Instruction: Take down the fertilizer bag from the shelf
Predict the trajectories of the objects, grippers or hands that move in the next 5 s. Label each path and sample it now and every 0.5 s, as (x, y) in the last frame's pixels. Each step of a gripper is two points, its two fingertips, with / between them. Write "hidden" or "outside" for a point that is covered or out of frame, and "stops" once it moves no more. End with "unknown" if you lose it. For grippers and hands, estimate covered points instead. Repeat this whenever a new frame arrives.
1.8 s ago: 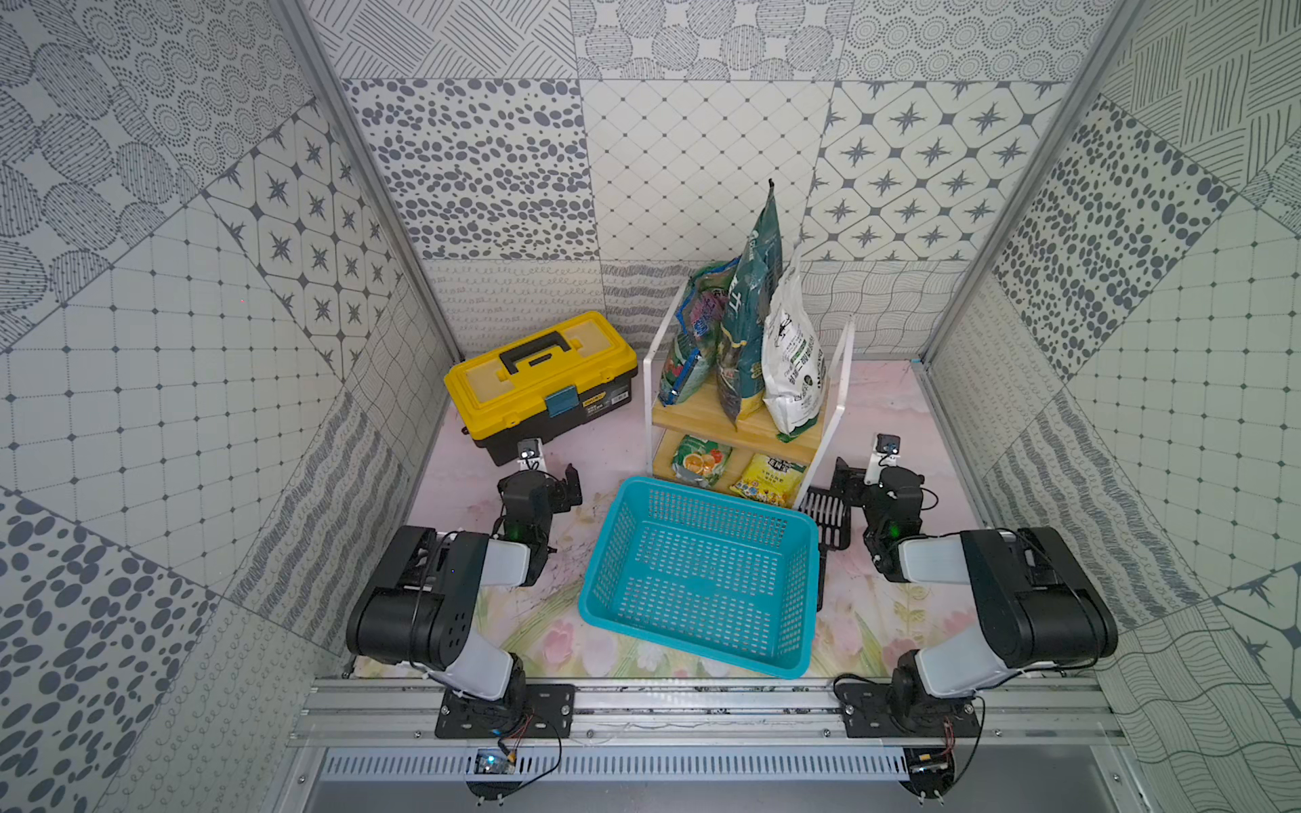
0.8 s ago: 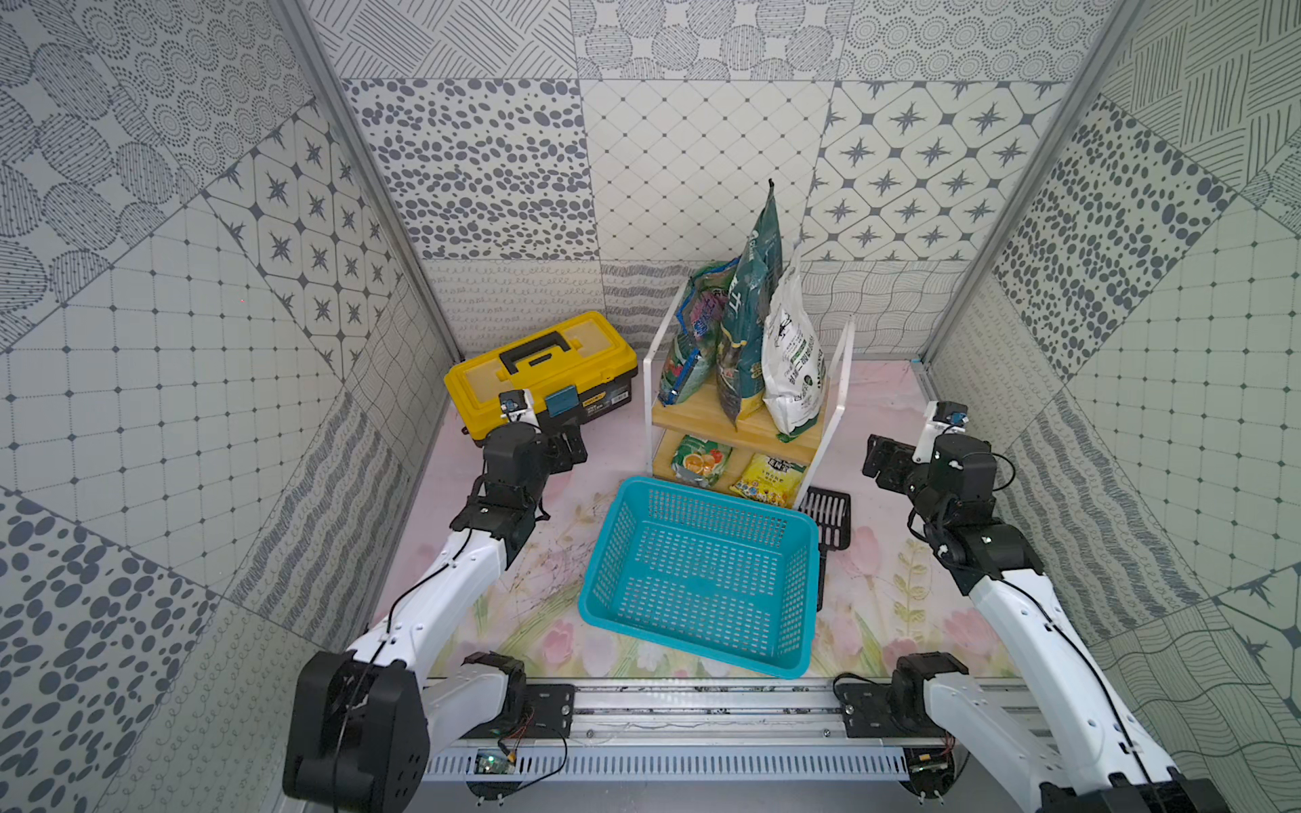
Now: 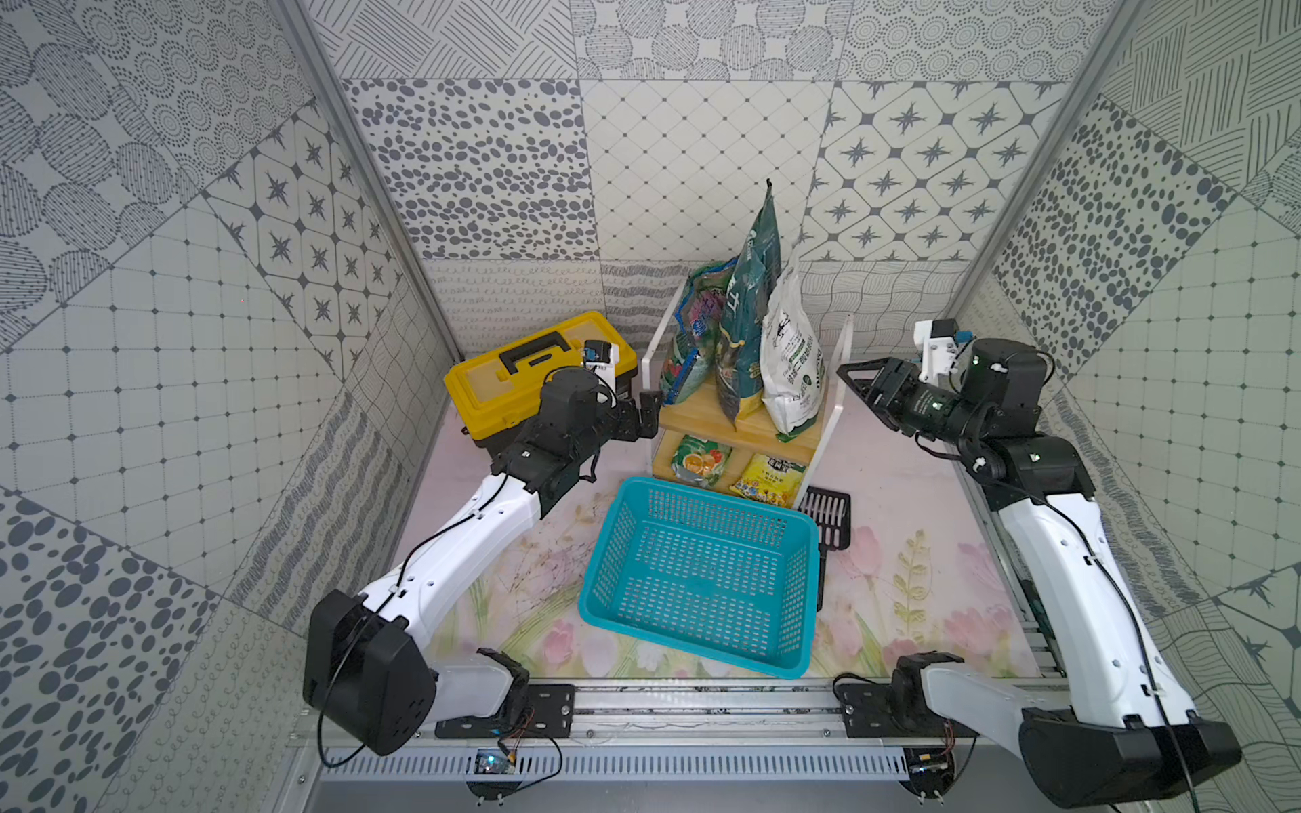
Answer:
wooden shelf with white frame: (744, 417) (750, 416) (756, 415) (762, 410) (768, 392) stops
colorful flower-print fertilizer bag: (695, 329) (704, 325) (712, 321) (717, 313) (726, 294) stops
dark green and yellow fertilizer bag: (748, 315) (756, 313) (763, 312) (769, 306) (777, 289) stops
white fertilizer bag: (791, 356) (797, 355) (803, 354) (806, 348) (812, 328) stops
small green and orange packet: (699, 459) (702, 456) (704, 453) (708, 445) (717, 429) stops
small yellow packet: (768, 480) (770, 478) (772, 476) (775, 472) (781, 459) stops
robot's left gripper: (612, 392)/(661, 396) (640, 382)/(685, 390) (660, 373)/(693, 380) (660, 364)/(693, 369) (664, 350)/(698, 354) (665, 350)/(700, 353) (644, 375)/(692, 381) (583, 439)/(635, 441) (545, 471)/(598, 460) stops
robot's right gripper: (839, 369)/(852, 384) (841, 346)/(843, 357) (873, 353)/(874, 367) (860, 354)/(861, 358) (861, 320)/(861, 324) (864, 330)/(864, 334) (872, 375)/(885, 394) (825, 510)/(846, 524) (789, 526)/(808, 536) (806, 515)/(823, 523) (780, 520)/(796, 527)

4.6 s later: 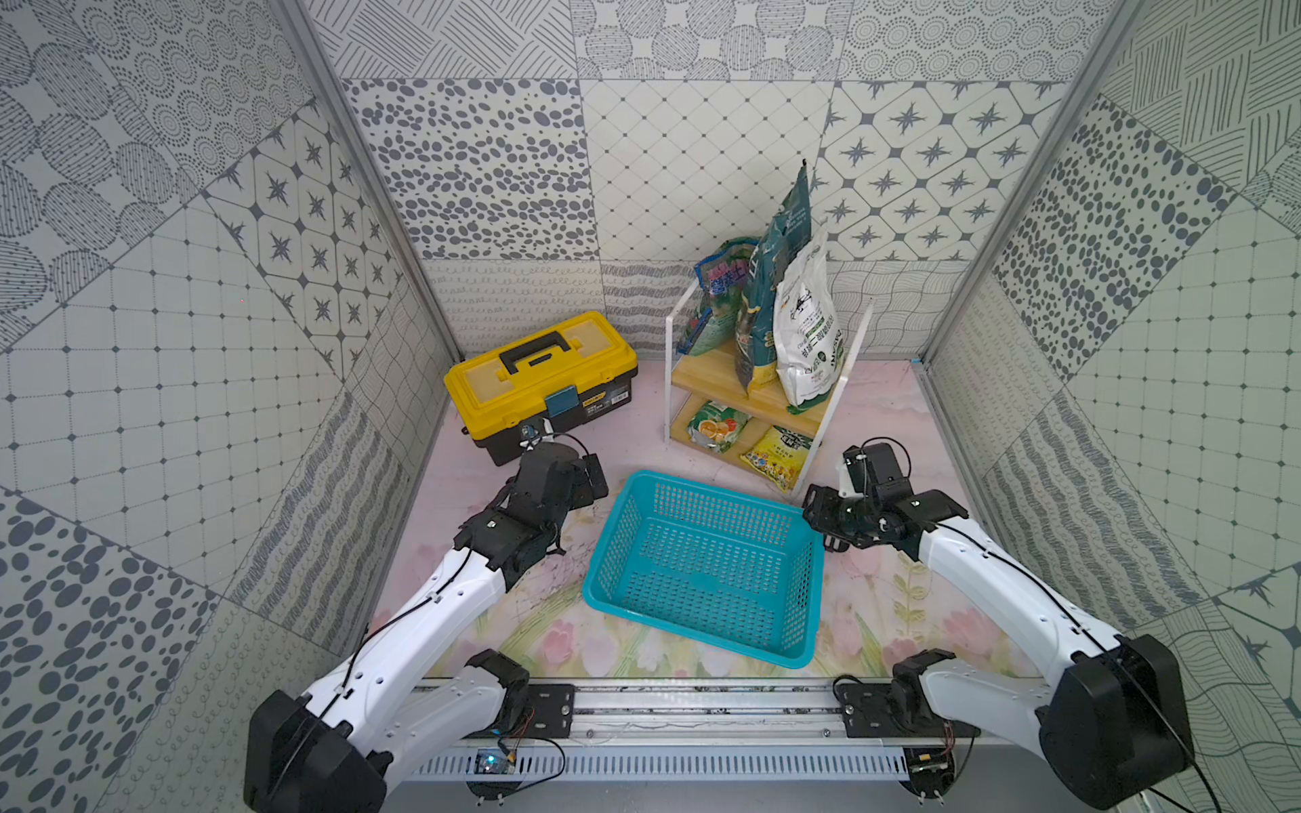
teal plastic basket: (709, 565) (687, 571) (685, 567) (675, 551) (668, 542) stops
robot's left gripper: (541, 475)/(594, 461) (539, 479)/(591, 463) (536, 481)/(588, 464) (538, 479)/(590, 461) (581, 423)/(632, 414) (676, 272)/(721, 273) (716, 266)/(751, 264) (710, 286)/(752, 284) (695, 276)/(740, 274) (728, 279)/(730, 279) (712, 276)/(714, 276)
robot's right gripper: (805, 514)/(820, 520) (779, 524)/(798, 532) (782, 530)/(793, 535) (776, 530)/(781, 534) (766, 515)/(784, 530) (794, 497)/(813, 515) stops

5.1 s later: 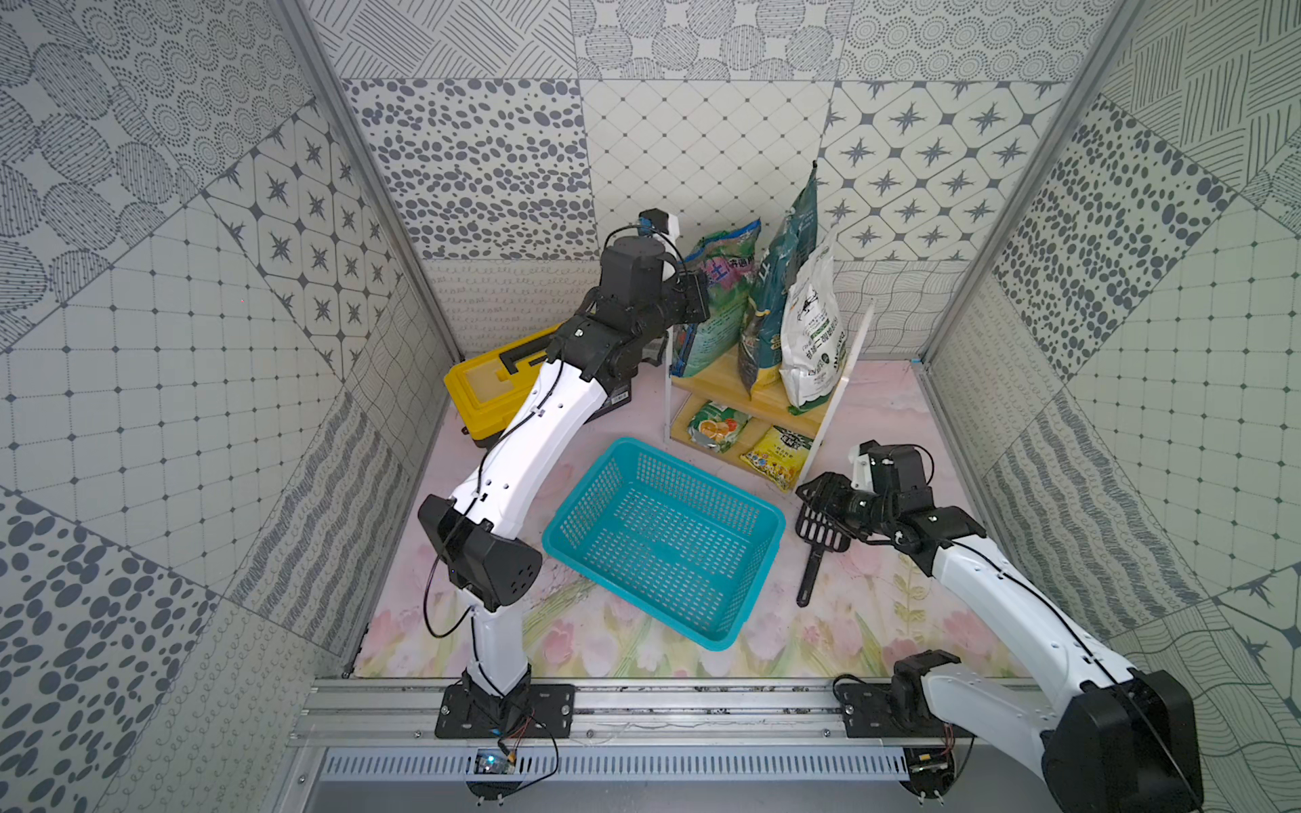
colorful flower-print fertilizer bag: (716, 297) (657, 384) (635, 443) (628, 484) (620, 490) stops
robot's left gripper: (706, 279)/(708, 278) (659, 342)/(661, 342) (622, 432)/(624, 432) (621, 460)/(623, 460) (593, 469)/(596, 469) (562, 480)/(566, 479) (546, 458)/(575, 446) (586, 371)/(624, 367) (735, 353)/(766, 366) (767, 326)/(791, 336) (744, 326)/(768, 334)
robot's right gripper: (798, 490)/(818, 506) (797, 494)/(817, 509) (772, 510)/(795, 524) (771, 519)/(786, 530) (772, 518)/(777, 522) (779, 516)/(784, 520) (775, 513)/(789, 523) (778, 493)/(799, 507) (797, 490)/(817, 506) stops

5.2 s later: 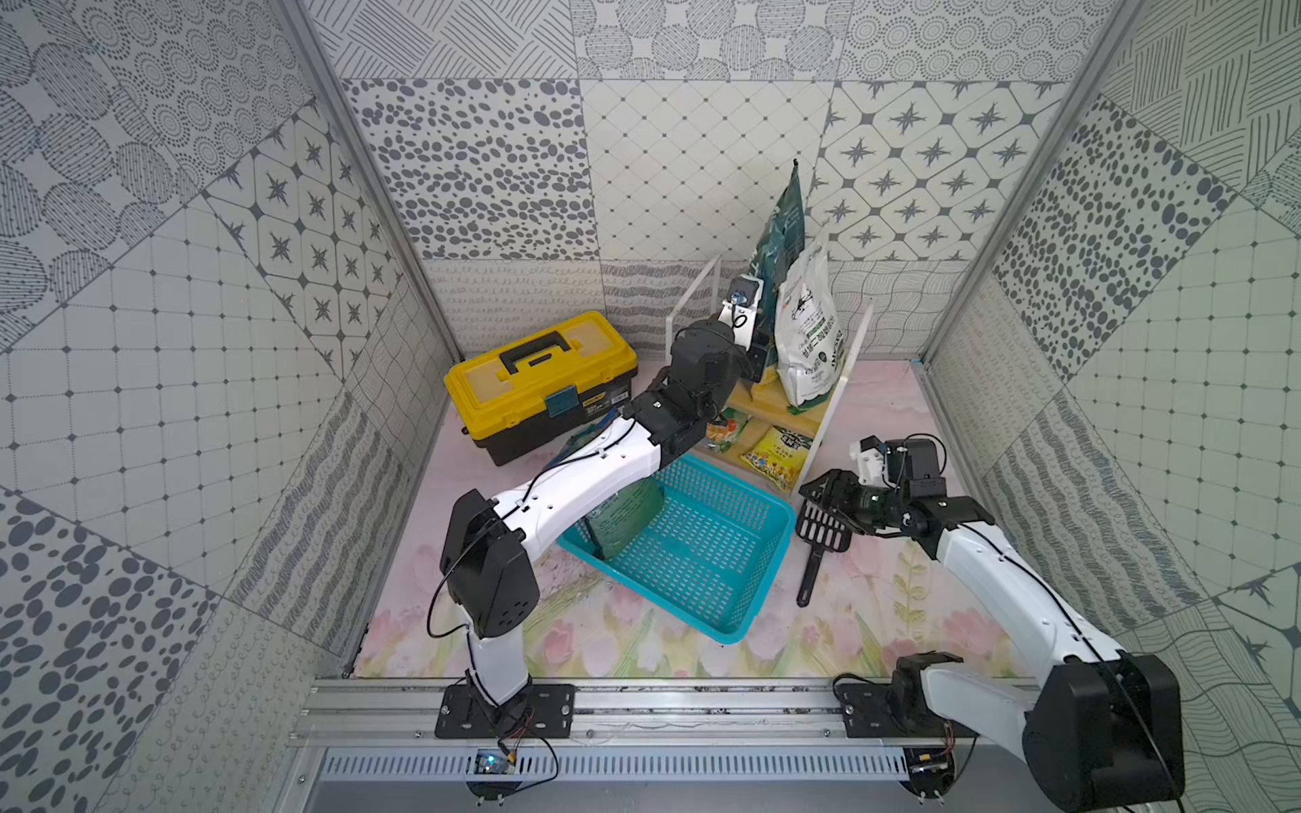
dark green and yellow fertilizer bag: (770, 289) (774, 287) (773, 291) (745, 325) (717, 359) (687, 417) (678, 461) (670, 479) (656, 487) (642, 492) (642, 492)
white fertilizer bag: (809, 329) (811, 329) (810, 329) (802, 326) (793, 328) (766, 341) (748, 341) stops
robot's left gripper: (744, 310)/(770, 320) (771, 261)/(794, 269) (780, 256)/(782, 257) (751, 266)/(754, 267) (705, 316)/(707, 316) (681, 369)/(683, 370) (675, 418)/(677, 419) (670, 435)/(672, 435) (629, 464)/(631, 465) (605, 476)/(607, 476) (570, 468)/(598, 464)
robot's right gripper: (801, 490)/(821, 505) (802, 490)/(821, 505) (802, 490)/(822, 506) (802, 489)/(822, 505) (789, 501)/(810, 516) (782, 507)/(794, 516) (779, 506)/(792, 516) (780, 517)/(788, 523) stops

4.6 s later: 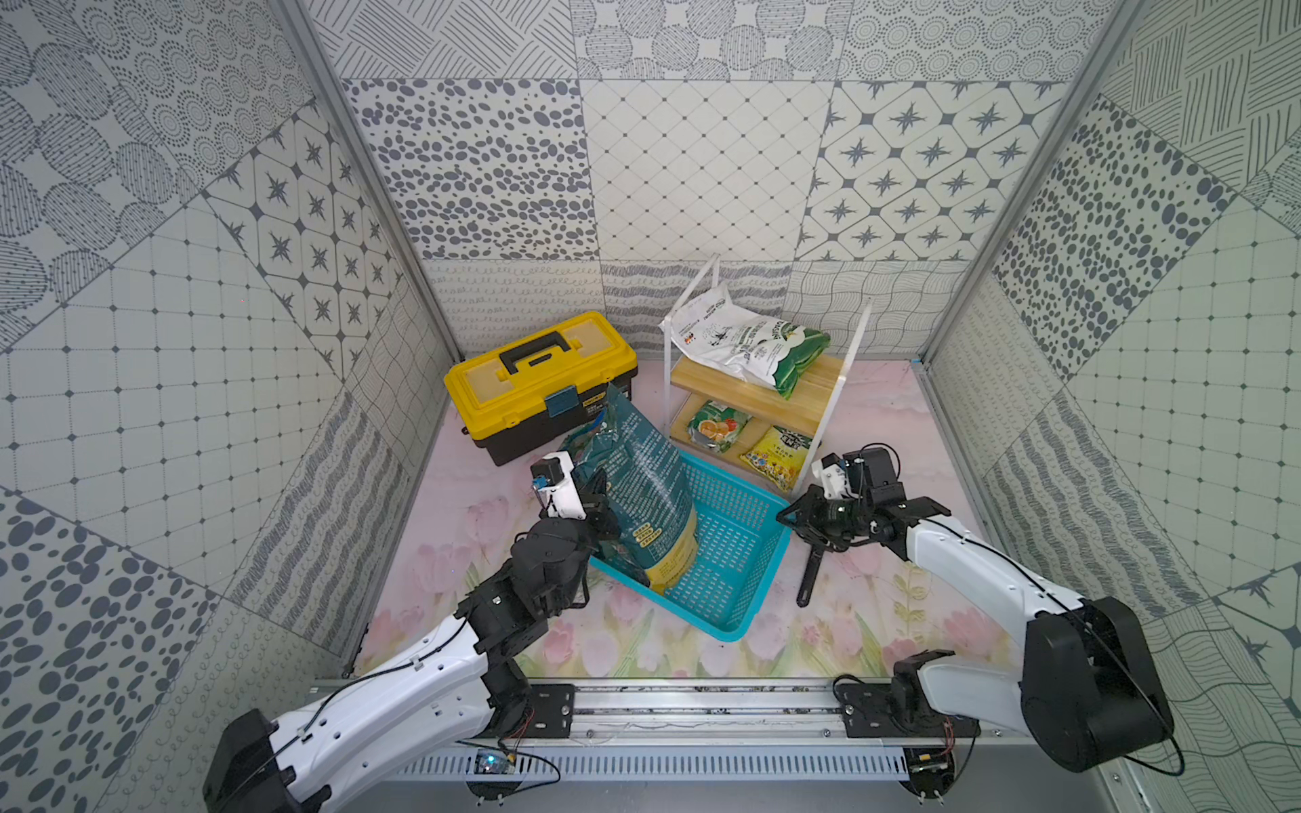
dark green and yellow fertilizer bag: (642, 492) (642, 492) (655, 498) (668, 505) stops
white fertilizer bag: (744, 339) (748, 341) (748, 341) (748, 341) (748, 341) (746, 341) (740, 337) (736, 333) (748, 338) (763, 341) (777, 346)
robot's left gripper: (600, 473)/(602, 473) (564, 464)/(602, 458) (573, 402)/(618, 401) (653, 357)/(698, 365) (735, 337)/(774, 337) (742, 365)/(768, 345) (715, 374)/(733, 347) (719, 358)/(728, 342) (731, 350)/(733, 347) (753, 349)/(756, 347) (776, 353)/(780, 353)
robot's right gripper: (779, 517)/(784, 521) (776, 516)/(788, 525) (776, 507)/(795, 521) (789, 503)/(808, 517) stops

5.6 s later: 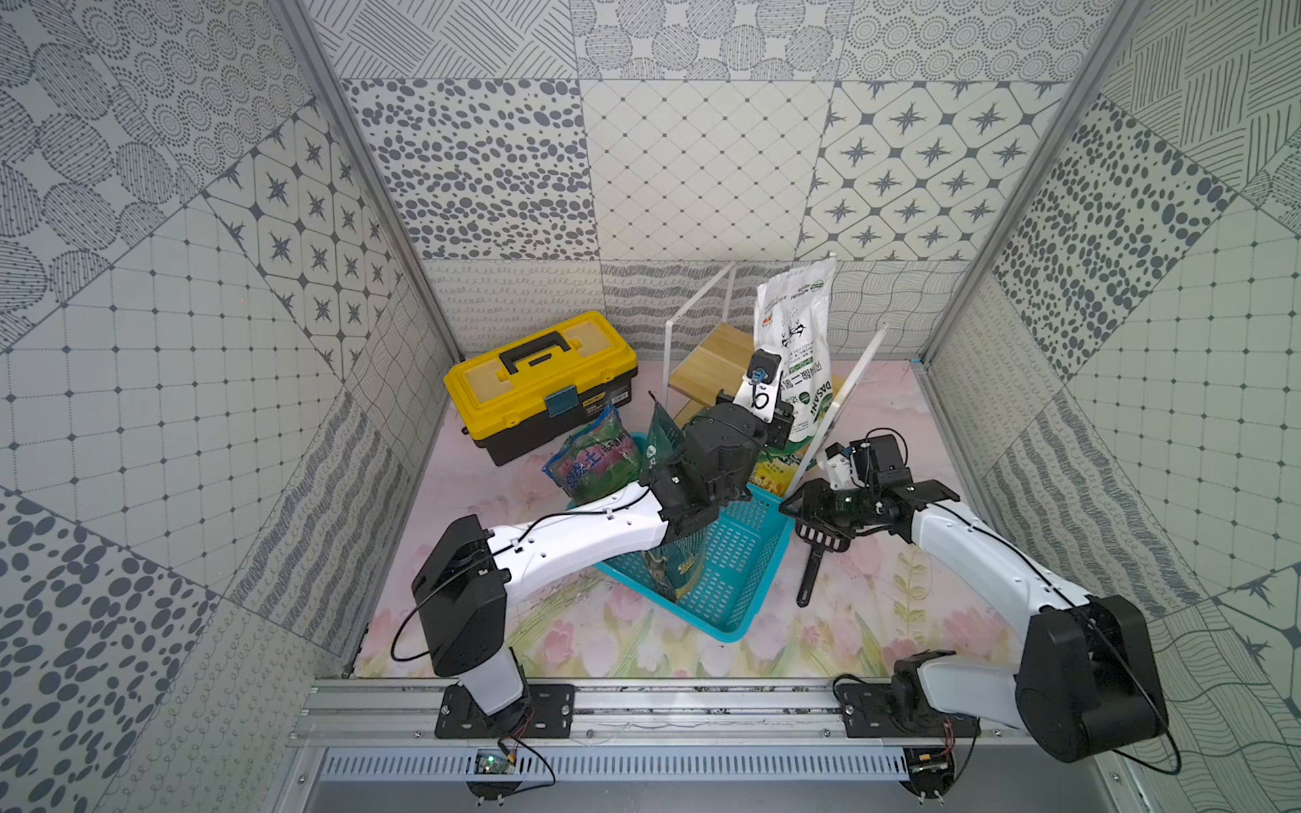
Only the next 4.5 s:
dark green and yellow fertilizer bag: (673, 504) (673, 504) (673, 504) (673, 504) (673, 504) (661, 504) (640, 509) (626, 517) stops
white fertilizer bag: (793, 352) (828, 343) (811, 328) (774, 343) (766, 427) (739, 495) (708, 512) (691, 520) stops
robot's left gripper: (777, 370)/(782, 371) (815, 335)/(820, 337) (798, 315)/(803, 317) (752, 337)/(757, 339) (736, 431)/(741, 434) (733, 498)/(738, 500) (663, 498)/(703, 495) (584, 455)/(621, 441) (614, 443)/(657, 433) (643, 454)/(670, 450)
robot's right gripper: (780, 509)/(796, 519) (778, 508)/(795, 518) (778, 508)/(795, 518) (780, 509)/(792, 516) (784, 511)/(790, 514) (786, 515)/(791, 518) (794, 517)/(807, 522) (751, 525)/(770, 524) (733, 551)/(751, 545) (738, 547)/(757, 541)

